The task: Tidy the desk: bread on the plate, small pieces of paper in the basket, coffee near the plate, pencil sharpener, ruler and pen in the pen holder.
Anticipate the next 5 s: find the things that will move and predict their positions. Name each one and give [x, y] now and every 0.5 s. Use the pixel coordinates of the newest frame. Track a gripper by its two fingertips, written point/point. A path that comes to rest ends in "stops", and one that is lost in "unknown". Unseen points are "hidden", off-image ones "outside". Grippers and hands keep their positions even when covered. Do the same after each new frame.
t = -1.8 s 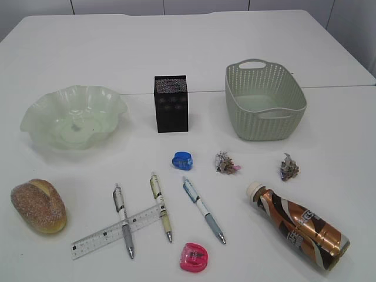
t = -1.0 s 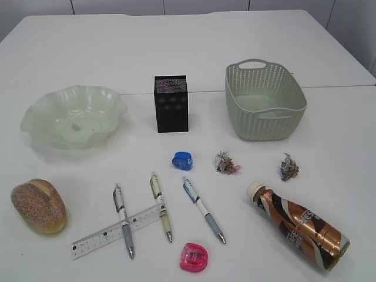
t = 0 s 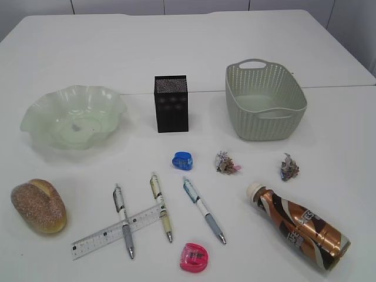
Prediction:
robot's left gripper: outside outside outside outside outside outside outside/[28, 152] [6, 193]/[49, 168] [3, 194]/[46, 169] [12, 202]/[54, 179] [16, 212]/[57, 192]
robot's right gripper: outside outside outside outside outside [361, 135]/outside [361, 131]/outside [362, 130]/outside stops

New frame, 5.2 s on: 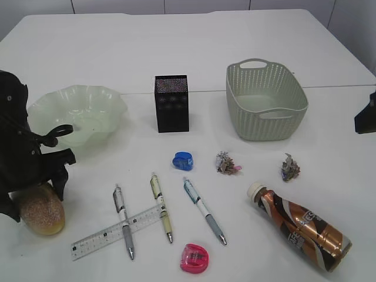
sugared bread roll: [39, 207] [34, 205] [46, 133] [65, 107] [80, 91] [79, 109] [72, 119] [62, 126] stops
robot's left gripper: [19, 217]/[55, 200] [13, 214]/[45, 200] [27, 143]/[54, 123] [42, 74]/[61, 54] [71, 100]/[87, 83] [67, 113]/[88, 93] [49, 96]/[75, 79] [1, 67]/[37, 64] outside/[17, 63] outside outside
robot's right gripper: [361, 127]/outside [361, 127]/outside [361, 127]/outside [365, 129]/outside [361, 139]/outside [361, 140]/outside [364, 146]/outside [368, 149]/outside [338, 160]/outside [294, 147]/[329, 144] [276, 169]/[307, 165]

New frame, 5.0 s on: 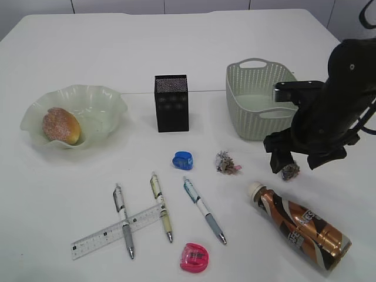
grey crumpled paper: [289, 168] [289, 168] [289, 168] [285, 169] [285, 168] [286, 156] [274, 128] hidden hidden hidden hidden
robot's right gripper: [276, 169]/[307, 165] [273, 168]/[303, 165] [269, 171]/[298, 169] [277, 171]/[291, 170] [281, 171]/[288, 170] [288, 164]/[294, 163] [267, 106]/[274, 105] [248, 74]/[258, 74] [240, 91]/[264, 90] [216, 126]/[239, 122] [224, 160]/[243, 155]

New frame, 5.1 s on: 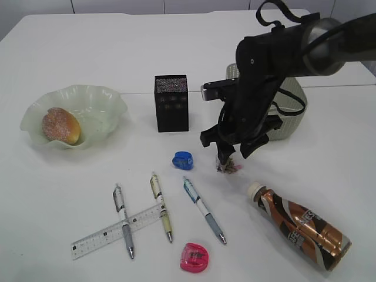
crumpled paper with pink tip: [227, 163] [225, 164] [224, 165] [222, 136] [256, 98] [252, 106] [247, 113] [247, 113] [247, 113] hidden [247, 113]
robot's right gripper: [224, 160]/[242, 155] [214, 164]/[234, 159] [215, 167]/[229, 164] [215, 137]/[222, 136] [254, 85]/[263, 84] [254, 90]/[286, 87] [276, 105]/[309, 102] [307, 171]/[340, 160] [257, 191]/[280, 169] [254, 204]/[273, 182] [253, 208]/[271, 186]

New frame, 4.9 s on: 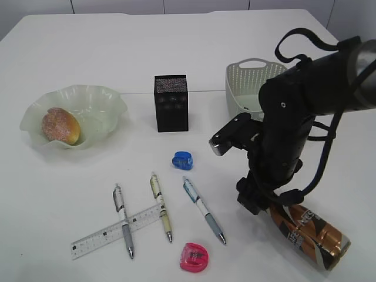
brown Nescafe coffee bottle: [300, 227] [300, 227] [301, 228] [293, 213] [277, 199] [271, 192] [266, 189] [249, 178] [227, 141] [203, 113] [196, 108]
robot's right gripper: [254, 209]/[272, 186] [253, 213]/[270, 192] [260, 212]/[270, 199] [255, 185]/[267, 173] [252, 174]/[263, 162] [254, 164]/[266, 152] [251, 162]/[264, 151] [236, 150]/[249, 139] [219, 106]/[234, 96] [193, 58]/[209, 51] [193, 59]/[209, 53]

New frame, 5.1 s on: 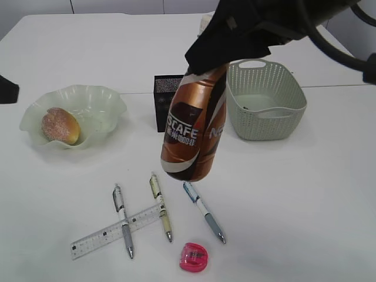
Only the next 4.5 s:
brown Nescafe coffee bottle: [196, 108] [197, 109] [197, 109] [197, 109] [197, 109] [196, 107] [196, 105] [198, 105] [183, 105] [163, 102]
robot's left gripper: outside/[9, 93] [56, 93]/[79, 102] [83, 100]/[103, 105] [36, 156]/[55, 163] [23, 93]/[45, 98] [41, 62]/[63, 63] [100, 59]/[116, 74] [117, 87]/[132, 117] [127, 91]/[146, 121] [130, 104]/[148, 137]
robot's right gripper: [194, 61]/[209, 54] [194, 62]/[210, 55] [194, 62]/[210, 55] [194, 62]/[210, 55] [194, 62]/[210, 55] [194, 62]/[210, 55] [193, 58]/[209, 51] [194, 60]/[208, 51] [179, 57]/[192, 47] [157, 49]/[168, 38]

